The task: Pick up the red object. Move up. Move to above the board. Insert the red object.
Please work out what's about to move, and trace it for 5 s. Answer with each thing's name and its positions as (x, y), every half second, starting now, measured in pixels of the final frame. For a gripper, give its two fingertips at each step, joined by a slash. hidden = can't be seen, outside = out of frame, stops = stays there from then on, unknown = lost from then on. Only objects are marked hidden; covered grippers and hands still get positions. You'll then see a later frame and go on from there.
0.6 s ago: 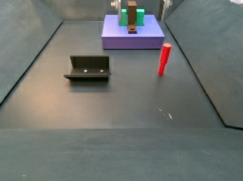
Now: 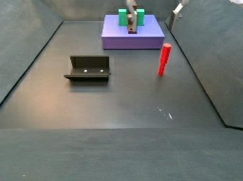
red peg: (164, 59) (164, 59) (164, 59) (166, 59) (167, 59) (169, 58) (171, 52) (172, 46) (175, 36) (183, 7) hidden
gripper: (134, 29)/(168, 29) (142, 33)/(173, 33) (149, 43)/(178, 43) (152, 54)/(180, 54) (159, 56)/(172, 56) (161, 56)/(174, 56) (162, 56)/(174, 56) (161, 55)/(174, 55) (164, 35)/(179, 35) outside outside

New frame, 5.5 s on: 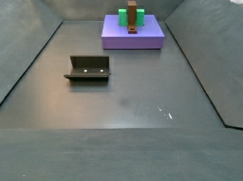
red peg: hidden hidden hidden (130, 6) (131, 9) (131, 12) (132, 13) stops
gripper: outside outside outside outside (130, 7)/(141, 7) (125, 7)/(135, 7) (126, 8)/(136, 9) (126, 11)/(136, 11) stops

